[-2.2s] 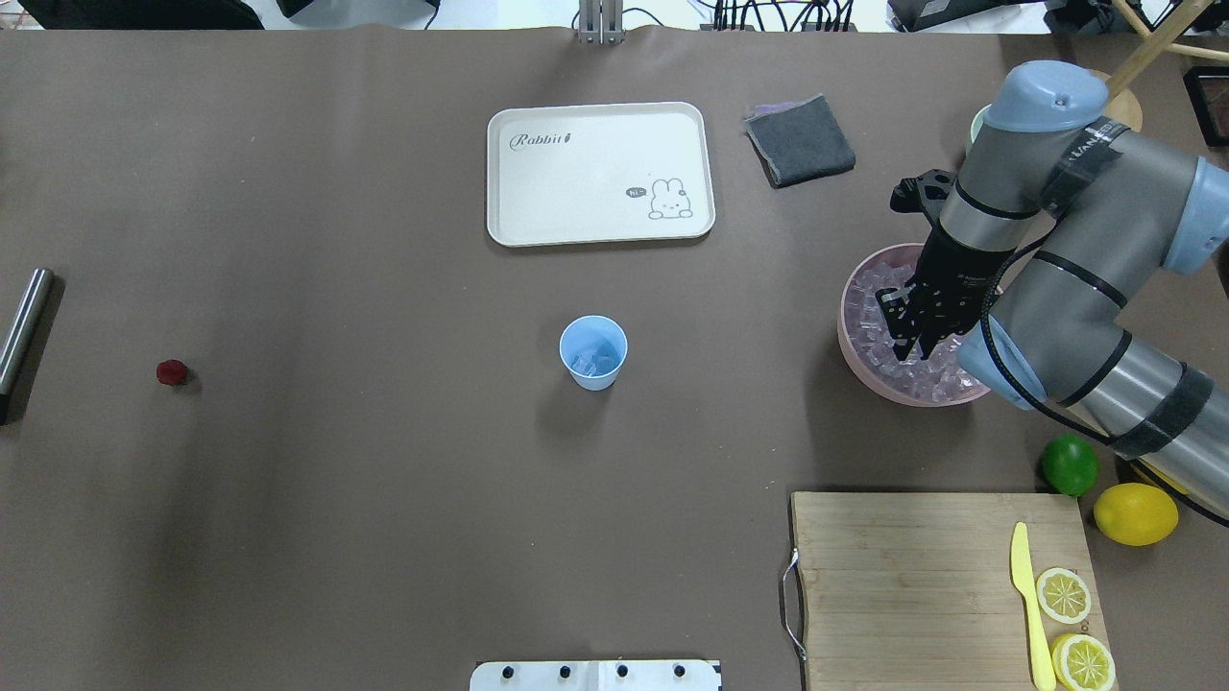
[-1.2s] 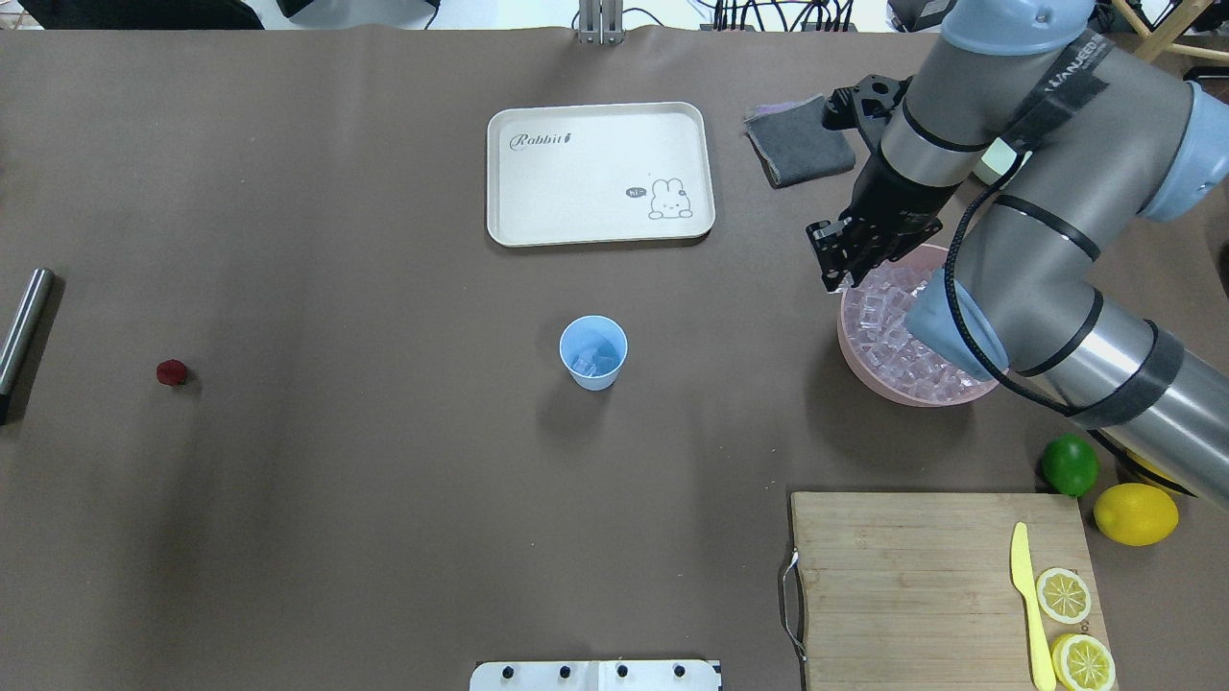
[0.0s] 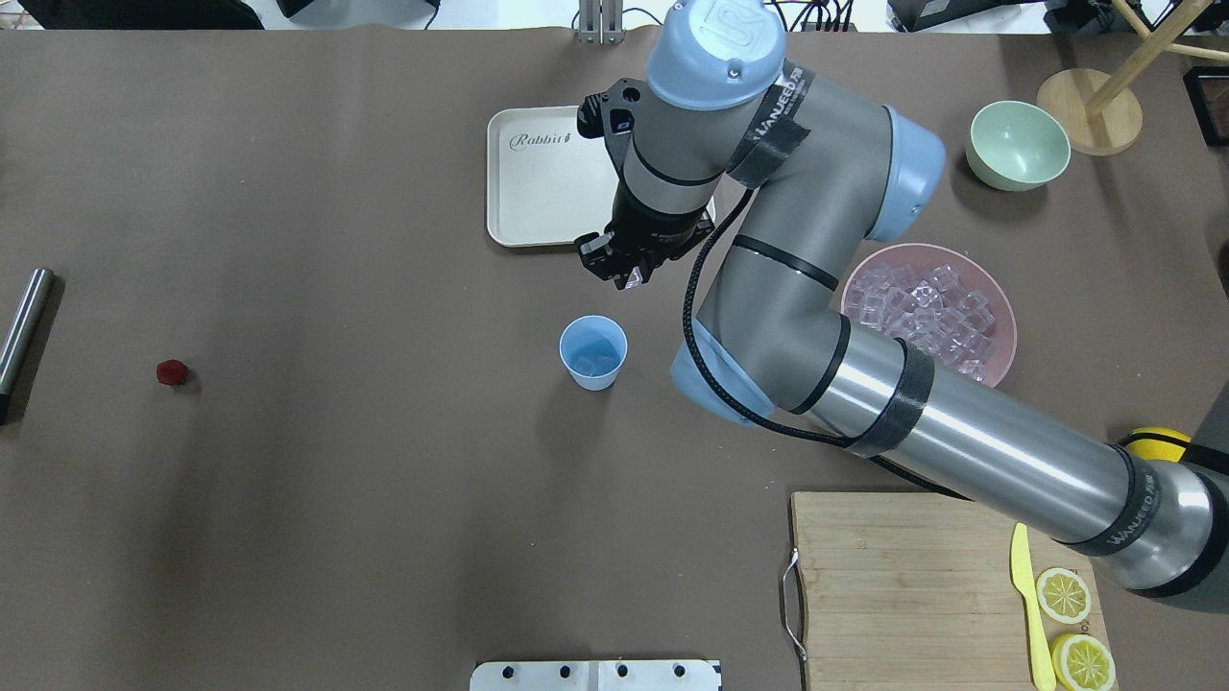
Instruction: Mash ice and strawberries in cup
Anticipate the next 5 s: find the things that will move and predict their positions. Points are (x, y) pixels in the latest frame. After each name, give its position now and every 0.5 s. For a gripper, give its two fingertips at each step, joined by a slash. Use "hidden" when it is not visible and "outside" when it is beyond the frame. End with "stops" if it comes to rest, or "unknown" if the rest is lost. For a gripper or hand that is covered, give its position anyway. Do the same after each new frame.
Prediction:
clear ice cube: (632, 280) (602, 308) (598, 339) (598, 349) stops
robot's left gripper: outside outside outside outside outside outside/(12, 304) (96, 298)/(158, 308) (122, 300)/(183, 312) (135, 308)/(193, 321) (135, 311)/(194, 324) (133, 320)/(192, 334)
robot's right gripper: (623, 280)/(641, 275) (593, 307)/(611, 301) (586, 322)/(608, 315) (589, 324)/(652, 308) (693, 296)/(763, 279) (858, 285)/(921, 259) (998, 283)/(1058, 251) (1098, 288)/(1159, 256) (1167, 264)/outside (1211, 260)/outside outside

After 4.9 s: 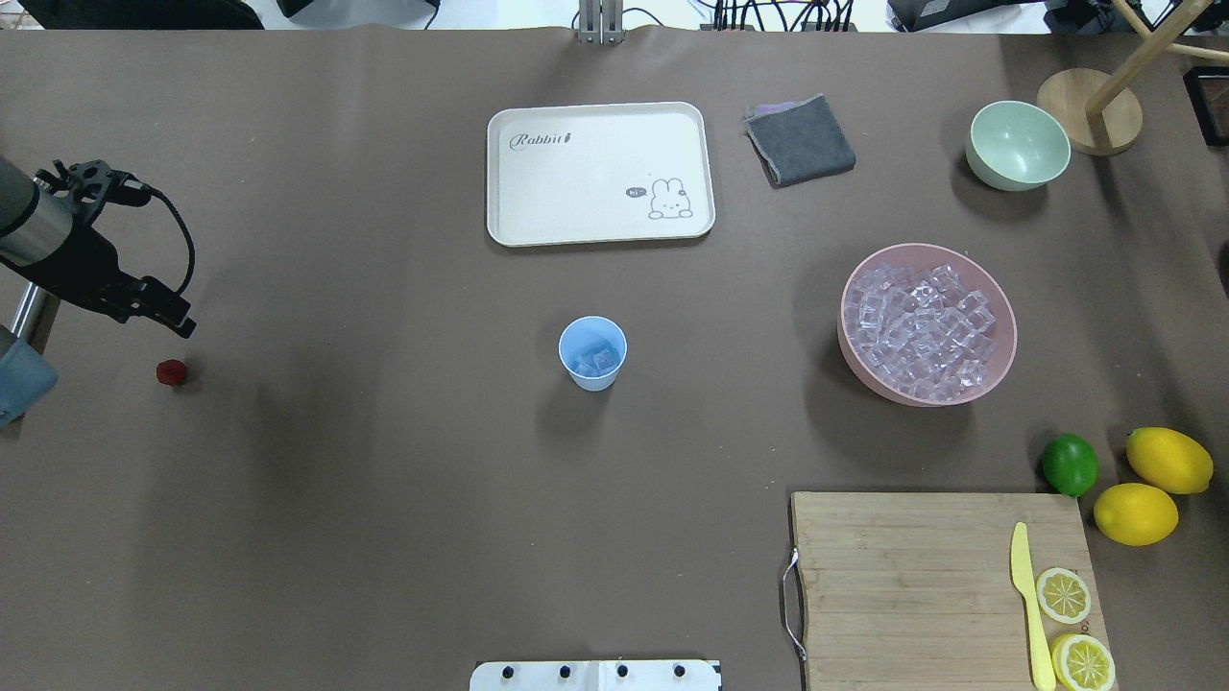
red strawberry: (171, 372) (171, 372) (171, 372) (169, 372) (190, 364) (260, 319) (330, 281) (431, 317) (517, 347) (568, 356) (585, 354)
robot's left gripper: (134, 317)/(193, 331) (129, 345)/(186, 363) (151, 357)/(188, 370) (167, 362)/(186, 369) (186, 356)/(203, 362) (256, 307)/(275, 313) (336, 269)/(358, 275) (434, 304)/(457, 311) (514, 334)/(537, 341) (570, 350)/(592, 357) (583, 343)/(605, 350)

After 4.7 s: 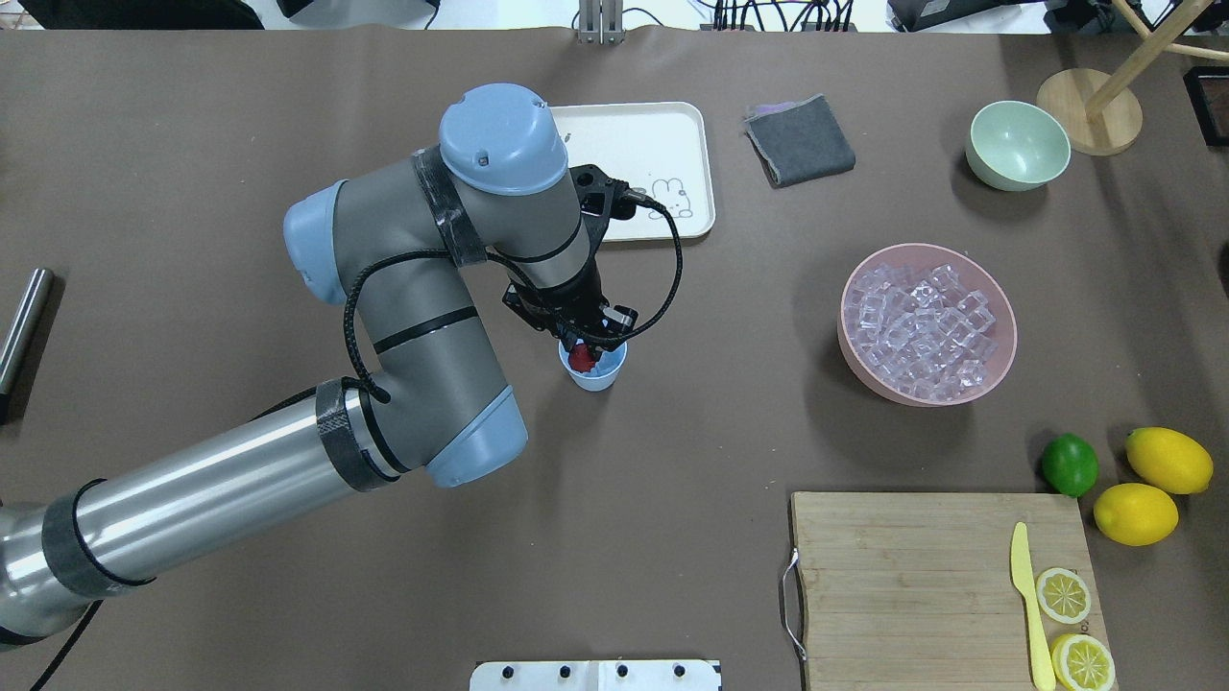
robot's left gripper: (578, 347)/(600, 354) (583, 342)/(604, 348) (556, 318)/(618, 334) (472, 269)/(542, 281) (354, 215)/(420, 219) (252, 187)/(316, 195) (170, 152)/(233, 162) (50, 150)/(113, 158) outside/(46, 210) outside/(30, 240) outside/(48, 276)

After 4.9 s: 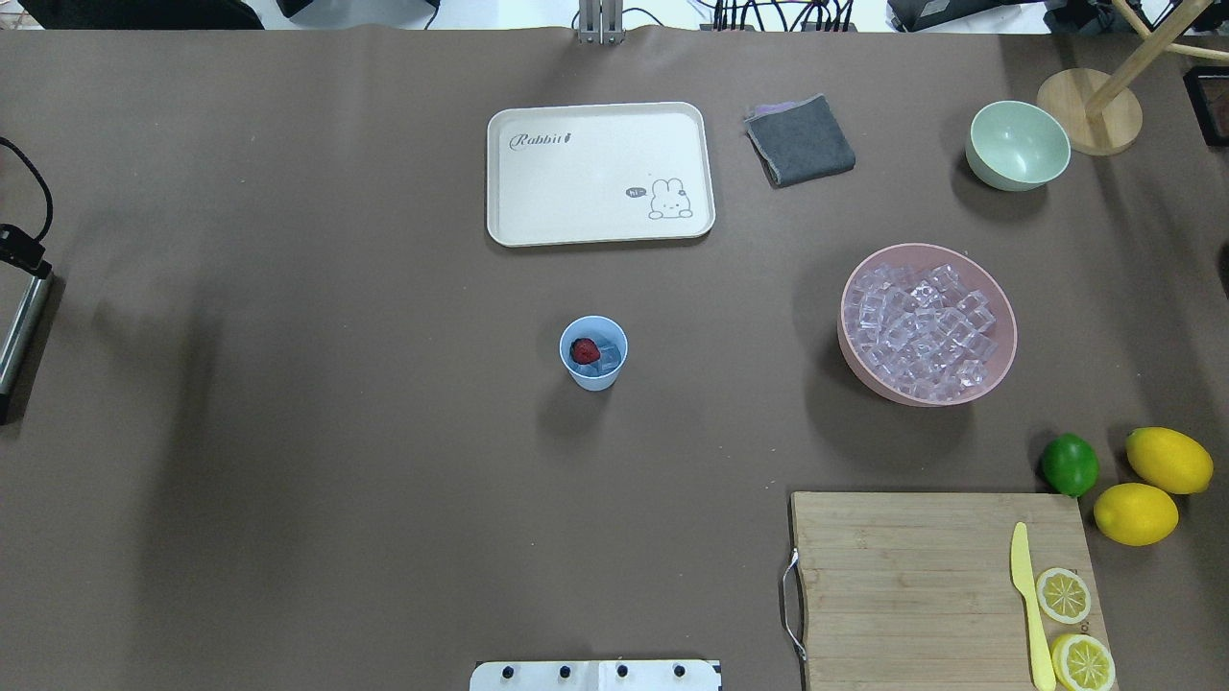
steel muddler with black tip: (17, 345) (17, 345) (17, 345) (17, 345) (17, 345) (32, 310) (48, 269) (101, 207) (156, 177) (205, 159) (283, 138)
robot's left gripper: outside/(47, 273) (16, 280)/(55, 289) (22, 285)/(57, 293) (22, 290)/(55, 297) (31, 290)/(55, 293) (37, 286)/(56, 288) (50, 229)/(70, 232) (116, 143)/(137, 146) (189, 97)/(210, 101) (224, 98)/(244, 104) (299, 57)/(318, 66)

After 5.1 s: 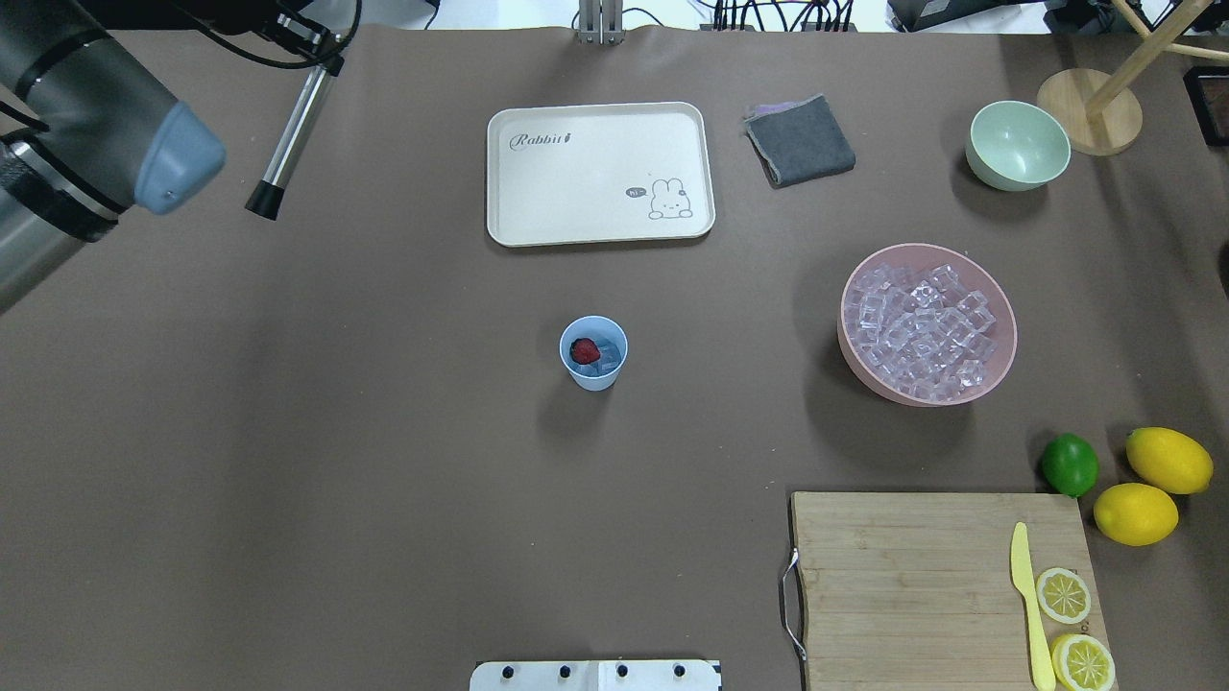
steel muddler with black tip: (298, 134) (408, 131) (548, 187) (604, 237) (593, 260) (601, 275) stops
robot's left gripper: (322, 58)/(341, 67) (442, 57)/(458, 69) (565, 111)/(579, 127) (620, 171)/(633, 189) (604, 198)/(615, 216) (612, 214)/(624, 232) (612, 220)/(624, 237) (618, 220)/(630, 237) (620, 221)/(631, 238) (615, 229)/(626, 245) (614, 210)/(626, 227)

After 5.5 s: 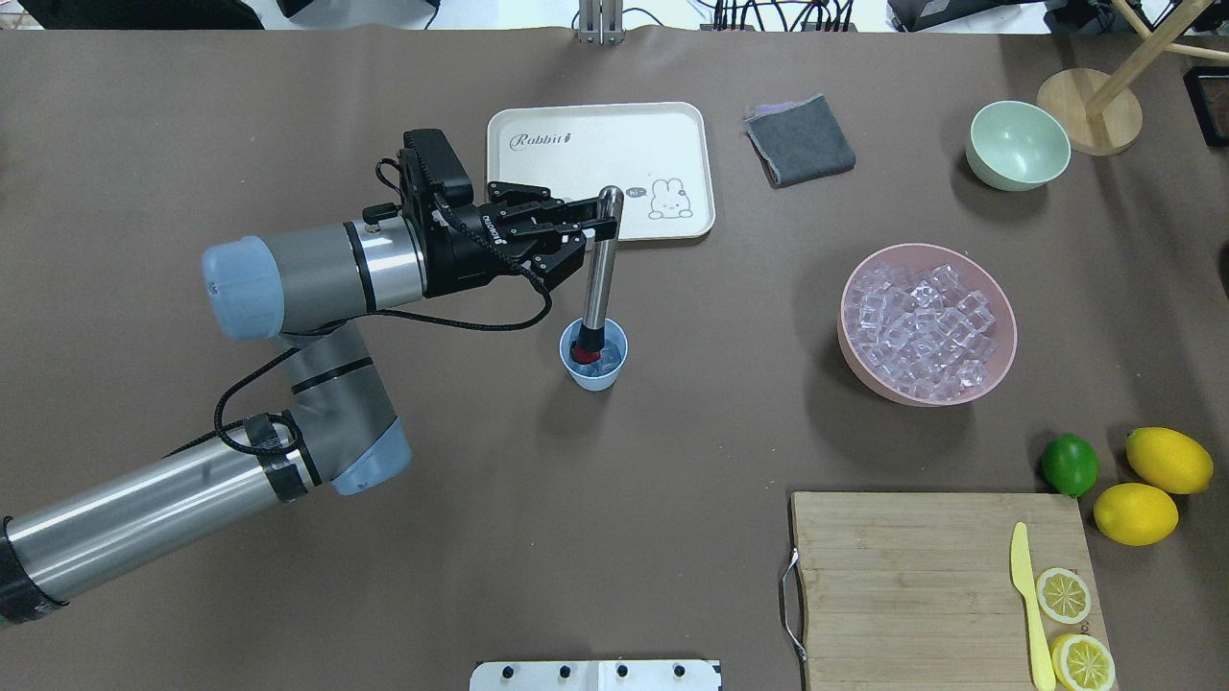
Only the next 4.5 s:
steel muddler with black tip: (601, 269) (599, 276) (586, 241) (472, 224) (358, 208) (236, 188) (134, 181) (70, 238) (23, 325) (0, 372)
robot's left gripper: (609, 209)/(621, 226) (610, 223)/(621, 238) (597, 174)/(609, 189) (524, 123)/(537, 133) (363, 142)/(376, 148) (201, 107)/(215, 109) (79, 128)/(95, 127) (37, 245)/(51, 244) (11, 308)/(27, 307) (8, 320)/(25, 320)

